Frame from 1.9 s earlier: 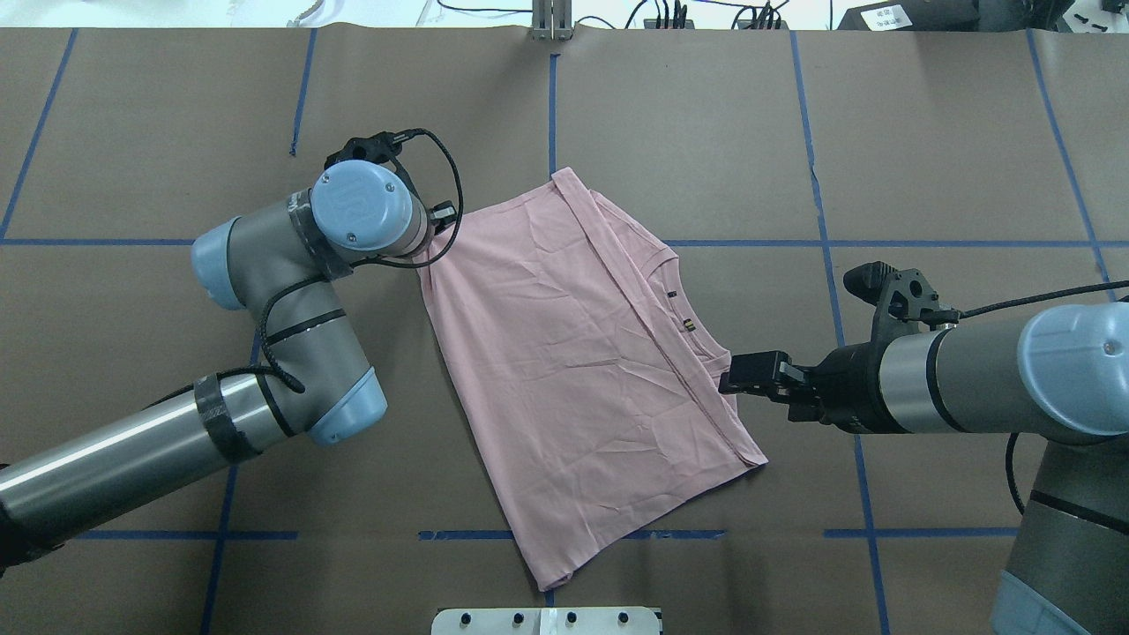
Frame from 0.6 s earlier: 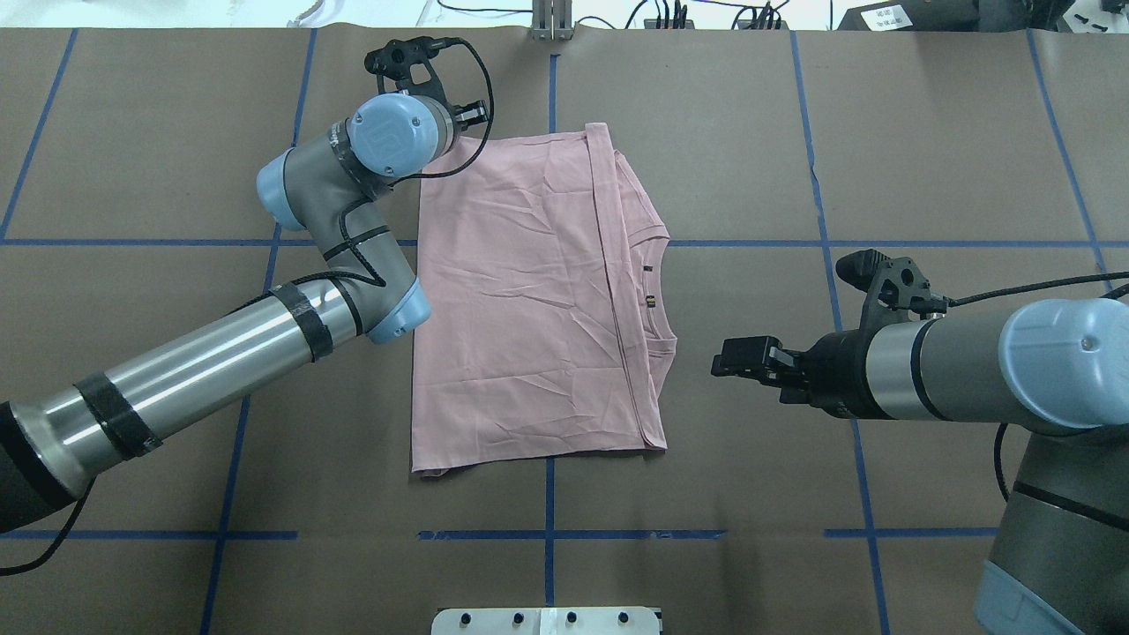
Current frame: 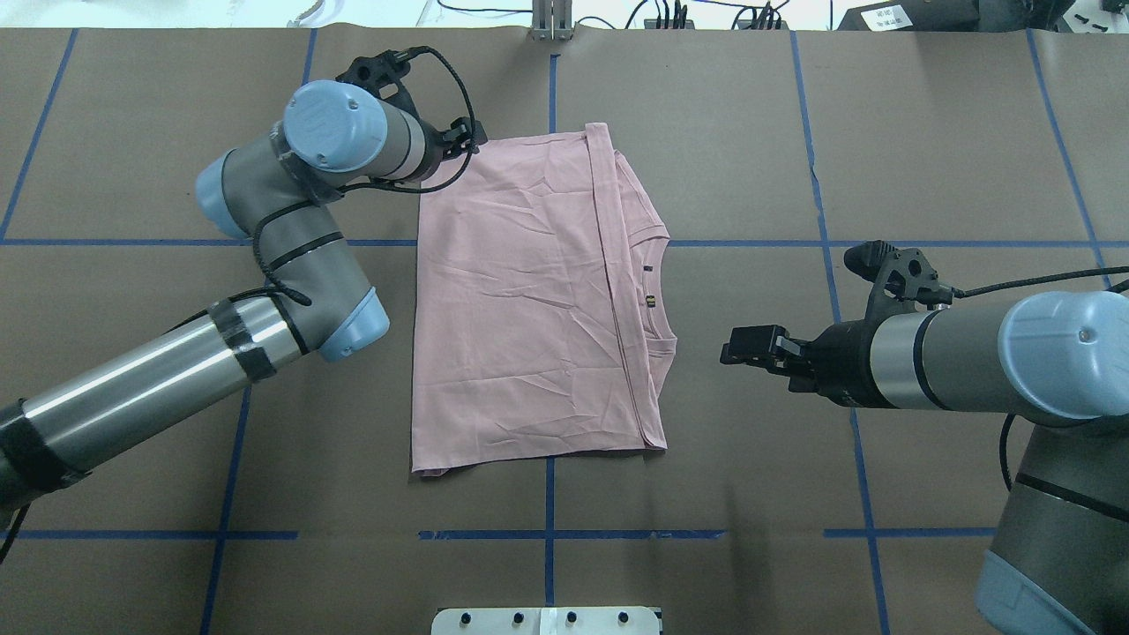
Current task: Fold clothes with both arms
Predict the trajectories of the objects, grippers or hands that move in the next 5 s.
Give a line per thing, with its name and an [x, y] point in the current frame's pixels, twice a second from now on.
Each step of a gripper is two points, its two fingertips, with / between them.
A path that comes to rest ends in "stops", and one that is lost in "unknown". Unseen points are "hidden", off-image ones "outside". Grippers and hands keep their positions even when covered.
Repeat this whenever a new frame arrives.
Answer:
robot's left gripper: [418, 174]/[472, 148] [372, 292]/[427, 254] [394, 437]/[446, 393] [400, 467]/[452, 423] [405, 481]/[455, 440] [426, 469]/[444, 454] [440, 461]/[442, 460] stops
robot's right gripper: [725, 355]/[787, 380] [729, 352]/[791, 377] [730, 352]/[792, 377] [729, 352]/[792, 377] [729, 352]/[792, 377] [729, 352]/[792, 377] [730, 354]/[793, 379] [700, 371]/[764, 396] [618, 402]/[681, 433] [614, 419]/[675, 447] [620, 407]/[680, 435]

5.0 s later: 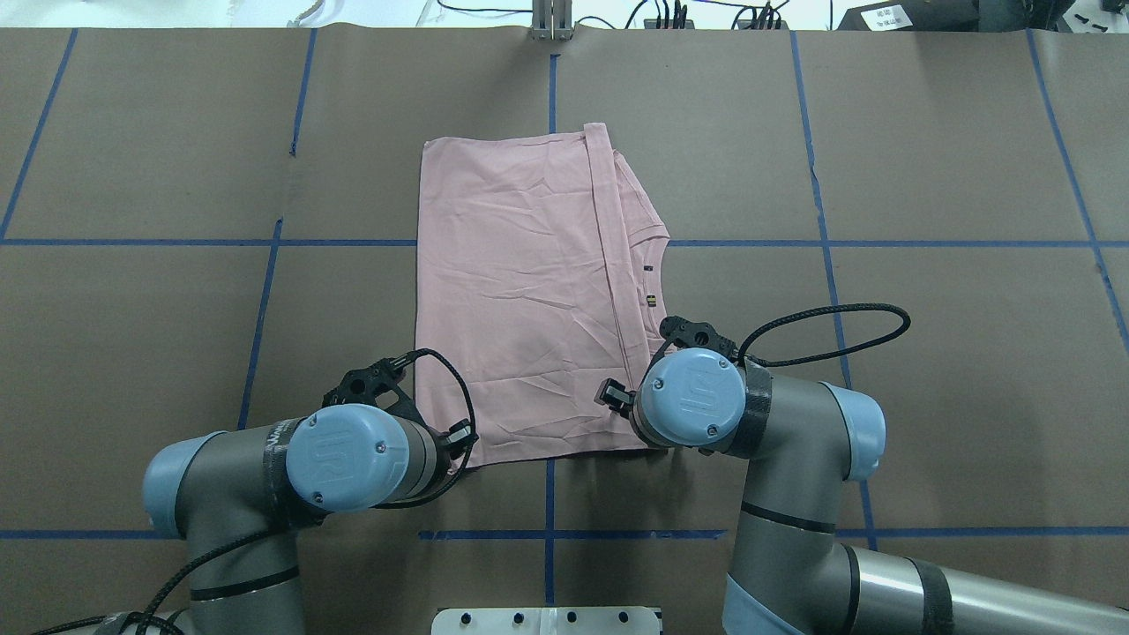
pink shirt: [536, 300] [536, 300] [536, 300] [536, 300] [536, 300] [536, 300] [535, 302] [533, 306] [524, 341] [523, 349] [526, 319]
robot's left gripper: [444, 460]/[446, 458] [444, 460]/[445, 458] [443, 460]/[445, 458] [443, 459]/[445, 458] [443, 460]/[445, 458] [444, 459]/[446, 458] [444, 458]/[446, 457] [445, 460]/[447, 458] [438, 502]/[441, 500] [439, 494]/[442, 492] [427, 426]/[429, 424]
robot's right gripper: [620, 408]/[680, 436] [620, 403]/[680, 432] [616, 410]/[674, 437] [618, 414]/[668, 438] [628, 420]/[657, 433] [628, 420]/[648, 430] [632, 421]/[635, 423] [627, 417]/[630, 419] [620, 449]/[623, 451] [619, 457]/[622, 459] [625, 388]/[628, 390]

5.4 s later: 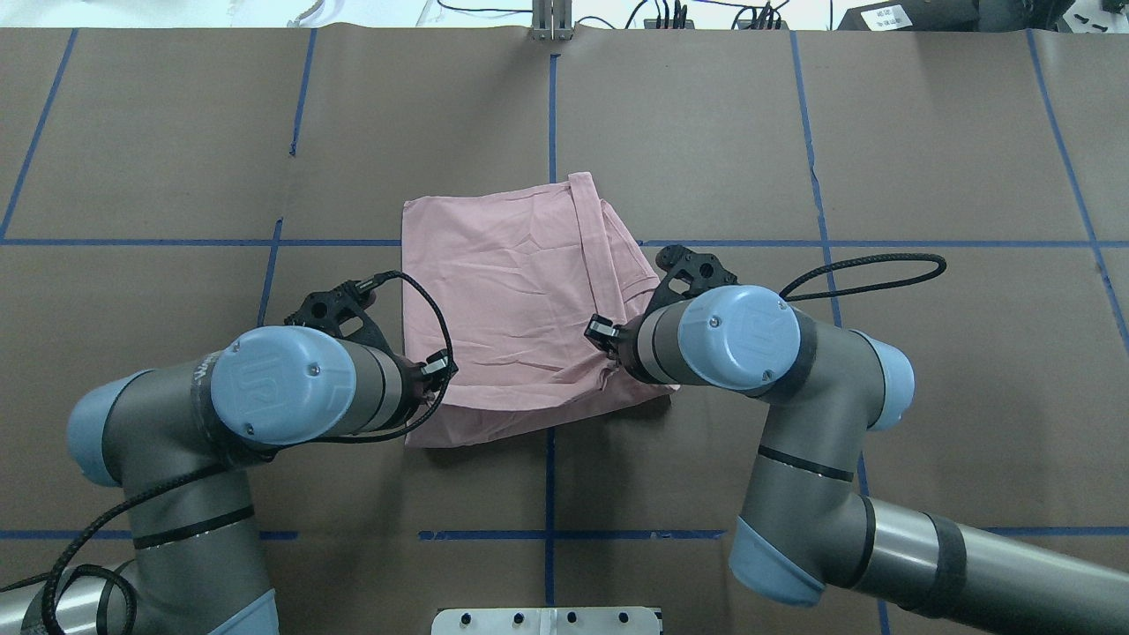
pink shirt: [527, 312] [521, 274] [520, 239] stops
robot's left gripper: [427, 394]/[429, 393] [426, 274]/[428, 273] [372, 170]/[398, 156] [340, 151]/[393, 122] [216, 83]/[279, 67] outside/[24, 68] outside outside outside outside outside
robot's right gripper: [614, 355]/[617, 356] [574, 233]/[577, 235] [576, 131]/[592, 142] [599, 83]/[648, 116] [774, 43]/[836, 64] [1087, 99]/outside outside outside outside outside outside

